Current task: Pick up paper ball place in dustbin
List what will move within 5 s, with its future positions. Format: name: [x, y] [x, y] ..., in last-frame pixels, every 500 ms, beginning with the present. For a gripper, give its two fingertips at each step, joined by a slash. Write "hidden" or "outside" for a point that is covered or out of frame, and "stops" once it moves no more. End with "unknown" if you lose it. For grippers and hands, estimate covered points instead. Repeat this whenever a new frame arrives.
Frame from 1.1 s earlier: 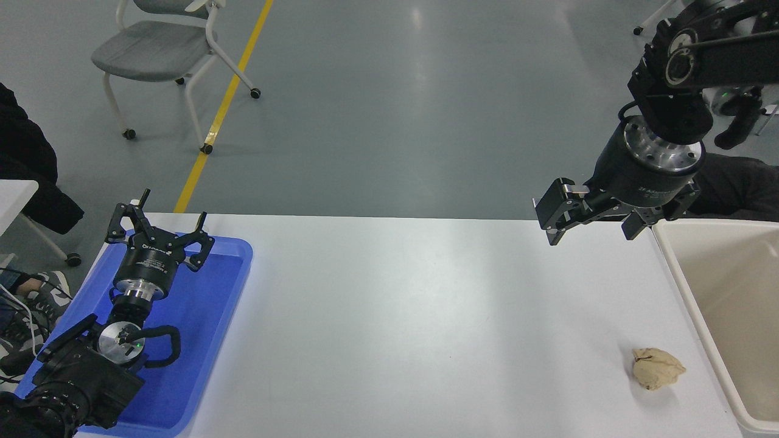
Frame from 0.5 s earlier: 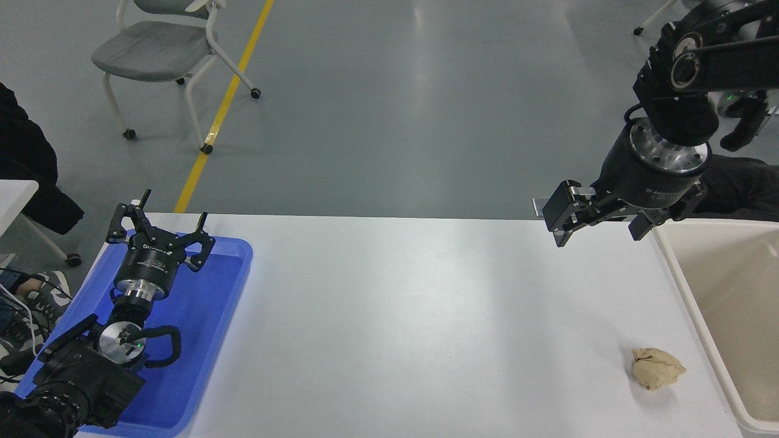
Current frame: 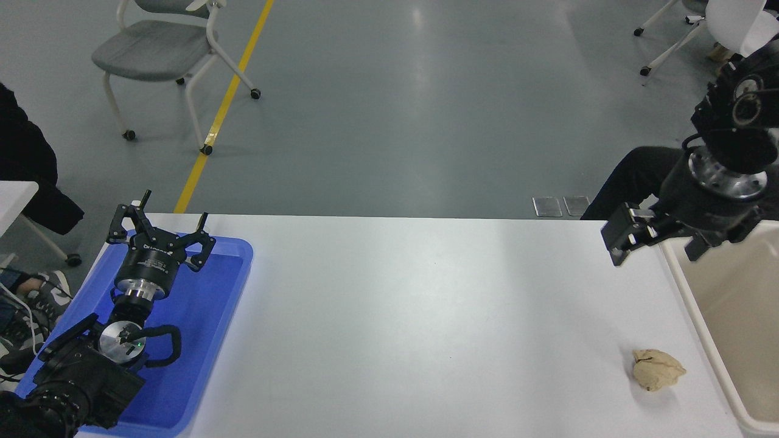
crumpled brown paper ball: [657, 367] [657, 367] [657, 367] [657, 367] [656, 368] [656, 361] [668, 338] [713, 279] [759, 231] [778, 235] hidden
robot's right gripper: [606, 254]/[675, 250] [665, 298]/[732, 303] [654, 340]/[713, 348] [648, 354]/[705, 364] [630, 355]/[685, 366] [647, 362]/[647, 362] [662, 338]/[662, 338] [710, 257]/[710, 257] [750, 224]/[750, 224] outside outside

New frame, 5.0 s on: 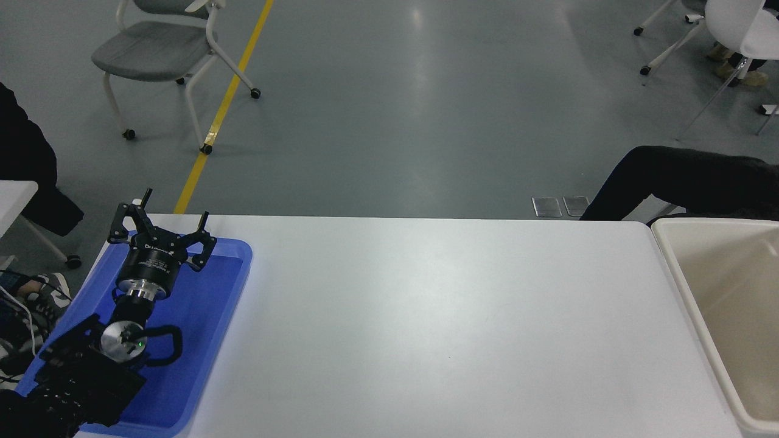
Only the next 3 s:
crumpled brown paper ball: hidden hidden [756, 302] [723, 305] hidden hidden hidden
robot's right gripper: outside outside [758, 301]/[758, 301] [721, 287]/[765, 323] [725, 268]/[757, 310] [668, 208]/[663, 254] [597, 175]/[564, 215]

